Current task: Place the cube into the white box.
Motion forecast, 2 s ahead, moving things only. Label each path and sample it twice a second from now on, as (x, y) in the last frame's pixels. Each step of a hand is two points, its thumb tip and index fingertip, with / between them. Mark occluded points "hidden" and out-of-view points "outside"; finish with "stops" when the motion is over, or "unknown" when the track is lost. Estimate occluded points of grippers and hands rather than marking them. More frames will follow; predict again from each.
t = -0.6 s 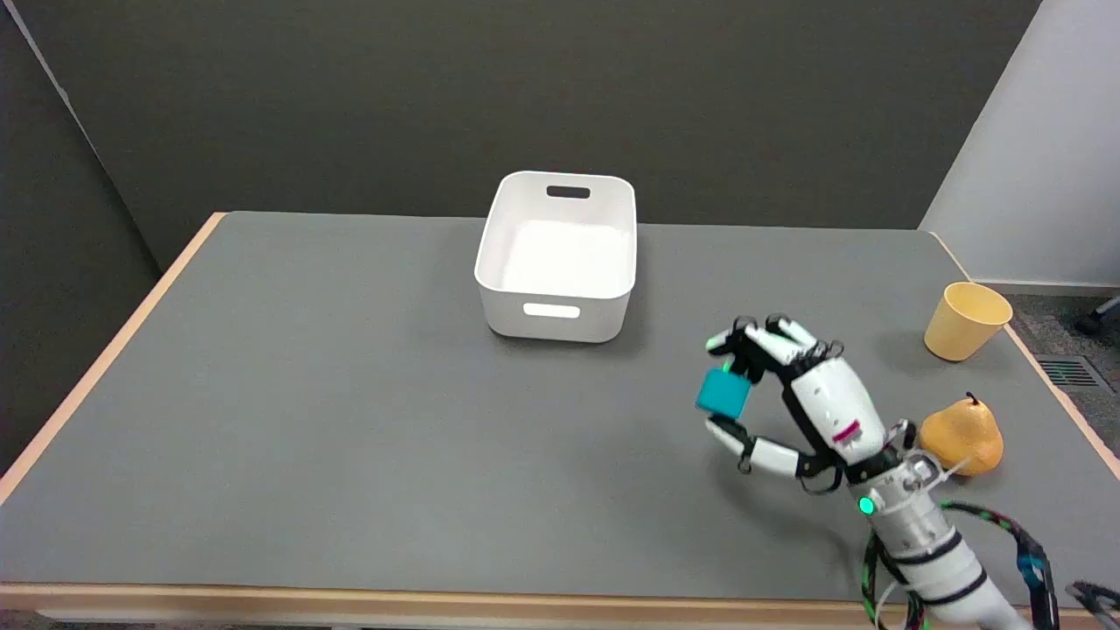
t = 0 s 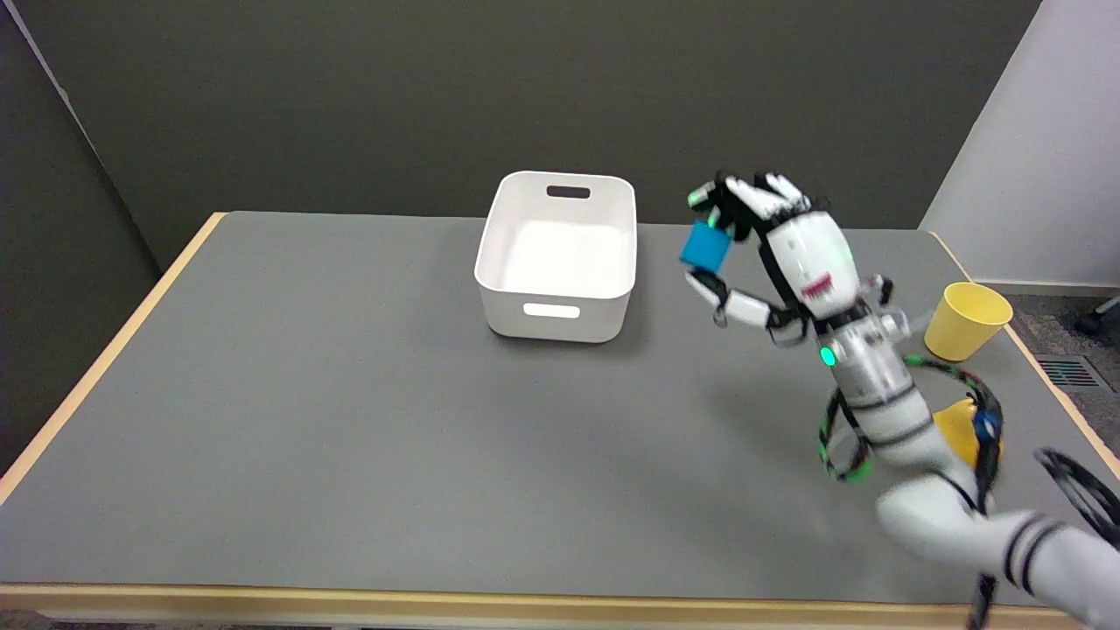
teal cube: (705, 247) (648, 196) (595, 205) (556, 252) (543, 303)
five-fingered robot hand: (691, 277)/(693, 201) (639, 225)/(634, 158) (591, 232)/(579, 170) (547, 252)/(542, 172) (521, 261)/(532, 152)

